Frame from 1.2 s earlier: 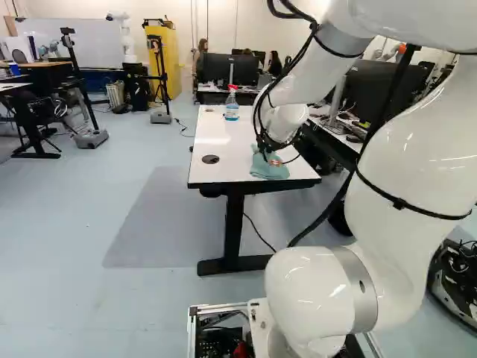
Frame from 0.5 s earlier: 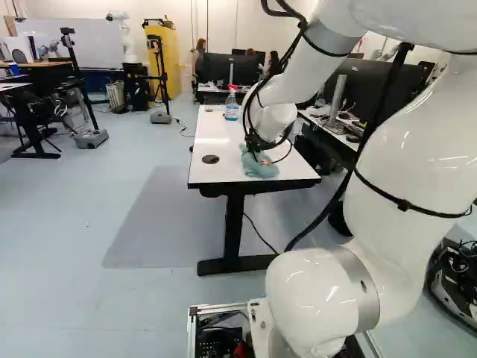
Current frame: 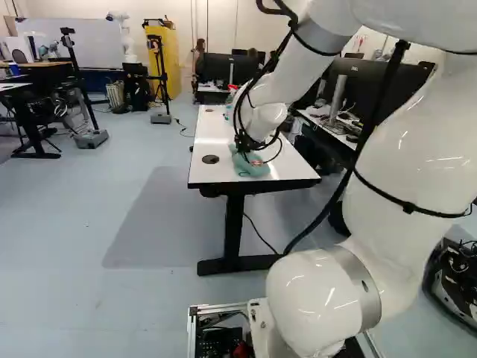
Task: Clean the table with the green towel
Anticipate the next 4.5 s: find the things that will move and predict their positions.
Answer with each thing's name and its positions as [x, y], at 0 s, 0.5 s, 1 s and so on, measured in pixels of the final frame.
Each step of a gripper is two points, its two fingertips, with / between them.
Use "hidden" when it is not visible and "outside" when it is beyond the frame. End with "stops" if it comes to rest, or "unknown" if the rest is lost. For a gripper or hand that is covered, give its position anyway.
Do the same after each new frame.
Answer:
robot's right gripper: [240, 152]/[243, 152] [236, 153]/[239, 153] [228, 151]/[246, 154] [224, 148]/[253, 152] [227, 146]/[257, 151] [230, 148]/[260, 152] [232, 149]/[262, 153] [236, 152]/[266, 155] [240, 156]/[271, 158] [243, 160]/[275, 161]

